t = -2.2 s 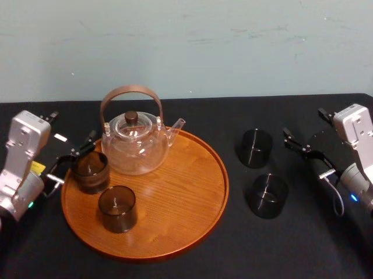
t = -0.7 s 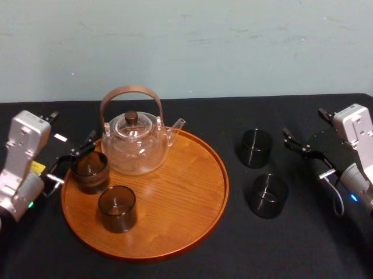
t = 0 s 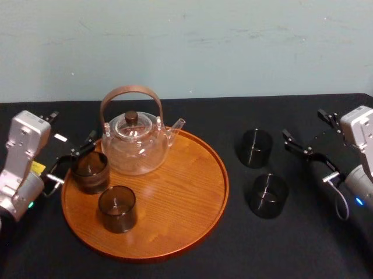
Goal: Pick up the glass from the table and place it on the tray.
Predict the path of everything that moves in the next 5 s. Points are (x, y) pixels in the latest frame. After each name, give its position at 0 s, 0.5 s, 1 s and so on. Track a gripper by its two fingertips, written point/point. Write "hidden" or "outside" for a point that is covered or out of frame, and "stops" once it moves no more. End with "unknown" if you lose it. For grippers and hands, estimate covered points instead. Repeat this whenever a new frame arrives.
robot's right gripper: (286, 130)/(319, 112) (282, 147)/(316, 127) (270, 171)/(301, 149) (264, 182)/(294, 160) (263, 190)/(292, 169) (264, 194)/(293, 174) (262, 199)/(290, 180) (260, 203)/(288, 184) (257, 201)/(284, 183) (248, 198)/(275, 180) (250, 197)/(274, 181)

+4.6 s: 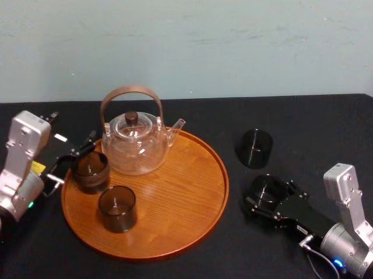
smoky glass cup: (266, 196) (266, 196) (246, 195) (226, 193) (205, 191) (184, 196) (175, 200) (169, 203) (169, 205) (168, 209) (168, 208)
robot's right gripper: (248, 198)/(275, 180) (250, 197)/(274, 181) (249, 193)/(273, 177) (222, 188)/(245, 167) (187, 197)/(208, 172) (166, 203)/(187, 177) (155, 207)/(175, 181) (152, 210)/(172, 184) stops

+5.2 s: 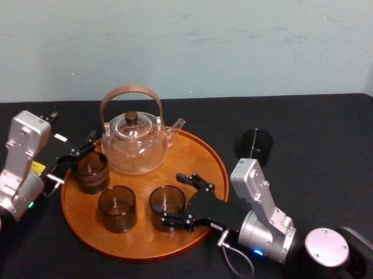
robot's right gripper: (154, 204)/(177, 176) (164, 185)/(188, 153) (203, 177)/(230, 148) (254, 179)/(284, 157) (271, 180)/(301, 161) (273, 166)/(302, 151) (263, 154)/(292, 140) (258, 150)/(285, 137) (251, 148)/(277, 134) (246, 148)/(272, 134) (244, 149)/(269, 135)

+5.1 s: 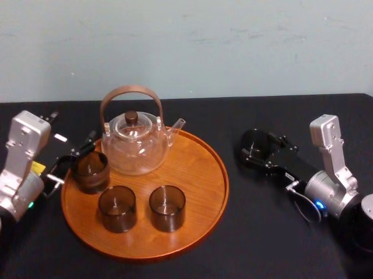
smoky glass cup: (255, 148) (255, 148) (255, 149) (254, 149) (253, 149) (252, 149) (246, 140) (213, 136) (199, 140) (192, 145) (184, 151)
robot's right gripper: (244, 149)/(269, 135) (244, 149)/(269, 136) (245, 151)/(269, 137) (239, 153)/(263, 139) (237, 152)/(261, 138) (238, 152)/(260, 139) (234, 143)/(255, 129) (199, 141)/(219, 123) (173, 148)/(192, 128) (170, 153)/(188, 133) (169, 157)/(186, 137)

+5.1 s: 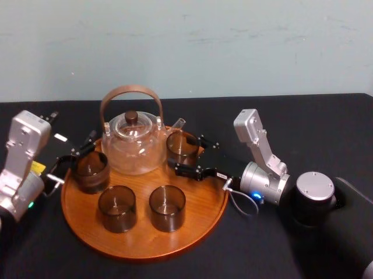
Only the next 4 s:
smoky glass cup: (182, 152) (181, 156) (180, 161) stops
robot's right gripper: (168, 158)/(186, 138) (167, 163)/(184, 143) (167, 165)/(184, 146) (166, 166)/(185, 144) (168, 154)/(188, 131) (181, 140)/(202, 114) (232, 137)/(257, 115) (256, 142)/(284, 122) (255, 141)/(282, 122)

